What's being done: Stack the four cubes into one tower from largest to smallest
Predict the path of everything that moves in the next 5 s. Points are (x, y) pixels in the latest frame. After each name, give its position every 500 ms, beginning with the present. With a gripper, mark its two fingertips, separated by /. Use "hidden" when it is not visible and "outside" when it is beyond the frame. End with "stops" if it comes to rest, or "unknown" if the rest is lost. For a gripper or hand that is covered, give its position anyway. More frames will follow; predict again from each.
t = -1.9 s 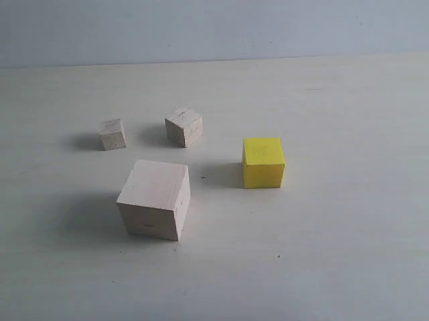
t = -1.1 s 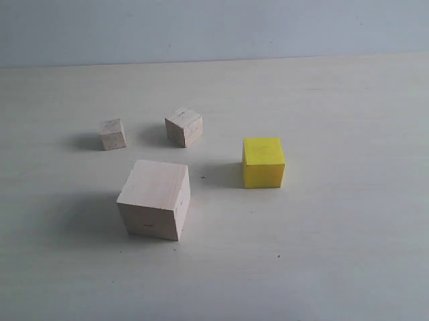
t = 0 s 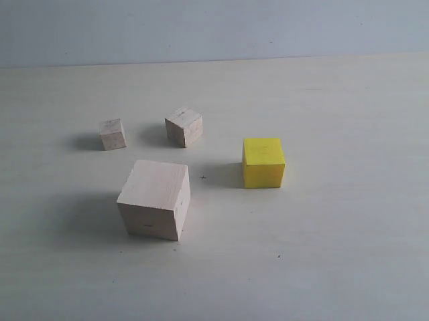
large wooden cube: (154, 199) (154, 199) (154, 199) (154, 199) (154, 199) (154, 199) (161, 189) (170, 176) (175, 168) (177, 164) (177, 162)
robot's left gripper: outside outside outside (66, 125)/(67, 125) (82, 148)/(82, 148) (96, 214)/(96, 214) (134, 244)/(135, 244) (168, 212)/(168, 212) (184, 189)/(184, 189) stops
robot's right gripper: outside outside outside (347, 159)/(348, 159) (340, 131)/(341, 131) (340, 142)/(340, 142) (342, 163)/(343, 163) (344, 177)/(344, 177) stops

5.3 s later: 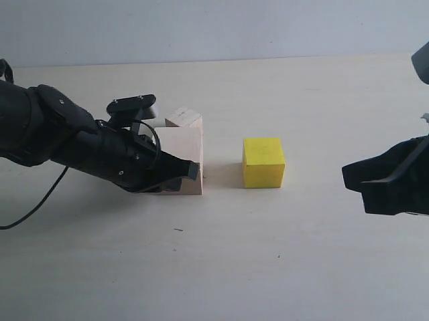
robot's left gripper: (181, 188)/(181, 188) (183, 187)/(184, 187) (185, 181)/(185, 181) (183, 181)/(184, 181) (185, 185)/(185, 185) (154, 157)/(155, 157) (88, 103)/(88, 103) (59, 149)/(60, 150) (57, 156)/(57, 156) (83, 33)/(124, 50) (131, 45)/(163, 65)
robot's right gripper: (344, 179)/(344, 179) (344, 179)/(344, 179) (344, 179)/(344, 179) (344, 179)/(344, 179) (344, 179)/(344, 179) (344, 179)/(345, 179) (316, 133)/(317, 133) (283, 95)/(284, 95) (269, 79)/(302, 71) (277, 91)/(311, 82) (283, 100)/(318, 92)

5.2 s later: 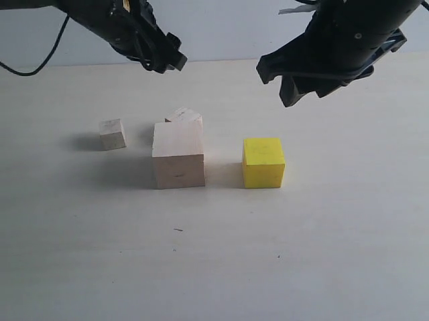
medium wooden cube: (184, 127) (184, 127) (184, 127) (184, 127) (184, 127) (184, 128) (145, 96) (94, 130) (96, 179) (90, 181) (84, 185)
robot's left gripper: (141, 43)/(176, 65) (150, 53)/(190, 75) (161, 70)/(200, 90) (172, 92)/(208, 114) (173, 104)/(207, 125) (178, 108)/(201, 122) (137, 76)/(161, 90) (86, 108)/(116, 115) (86, 162)/(116, 167) (79, 164)/(108, 172) (69, 178)/(107, 189)
robot's right gripper: (283, 100)/(318, 91) (282, 98)/(316, 89) (281, 97)/(316, 89) (281, 97)/(316, 89) (281, 97)/(316, 89) (281, 97)/(316, 89) (281, 97)/(316, 89) (281, 97)/(316, 89) (279, 95)/(314, 87) (267, 103)/(301, 95) (255, 106)/(288, 99)

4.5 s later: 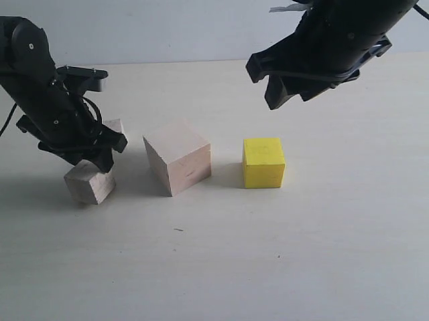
large wooden cube: (177, 156) (177, 156) (177, 156) (178, 155) (179, 154) (180, 152) (180, 152) (180, 152) (182, 149) (183, 145) (183, 143)
robot's left gripper: (79, 164)/(108, 172) (69, 178)/(107, 189) (93, 136)/(111, 138) (145, 165)/(146, 165) (158, 146)/(159, 146) (144, 170)/(145, 170) (146, 185)/(147, 185) (183, 179)/(184, 179) (186, 177)/(187, 177) (188, 169)/(189, 169) (191, 163)/(191, 163)
robot's right gripper: (267, 103)/(301, 95) (255, 106)/(288, 99) (253, 110)/(286, 103) stops

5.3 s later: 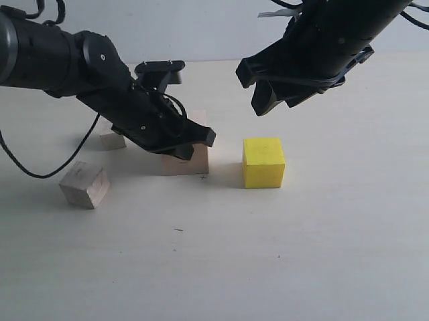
yellow cube: (263, 162) (263, 162) (263, 162) (263, 162) (263, 162) (266, 141) (224, 104) (189, 90) (186, 104) (186, 106) (186, 110)
robot's left gripper: (191, 158)/(192, 158) (146, 132)/(151, 133) (117, 124)/(122, 125) (114, 135)/(119, 137) (112, 136)/(117, 137) (110, 137)/(115, 139) (101, 136)/(106, 138) (99, 135)/(104, 137) stops
robot's right gripper: (255, 110)/(287, 103) (295, 101)/(331, 93) (259, 123)/(306, 120) (241, 135)/(291, 134) (240, 152)/(288, 152) (246, 147)/(285, 146) (176, 68)/(222, 74) (160, 87)/(204, 89) (161, 96)/(203, 98) (168, 106)/(208, 107) (167, 104)/(207, 106)

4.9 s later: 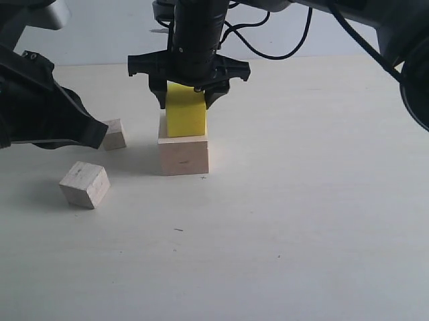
robot's left gripper: (97, 136)/(102, 138) (97, 136)/(101, 138) (96, 135)/(101, 138) (96, 135)/(101, 138) (96, 135)/(101, 137) (96, 135)/(101, 137) (96, 135)/(101, 137) (95, 138)/(100, 140) (79, 147)/(86, 151) (29, 142)/(77, 159) (66, 169)/(107, 185)
robot's right gripper: (167, 105)/(208, 106) (166, 105)/(206, 106) (159, 105)/(208, 108) (157, 104)/(208, 110) (156, 107)/(207, 114) (152, 109)/(203, 117) (156, 108)/(207, 114) (151, 60)/(209, 64) outside (251, 55)/(251, 55) (314, 102)/(314, 102)

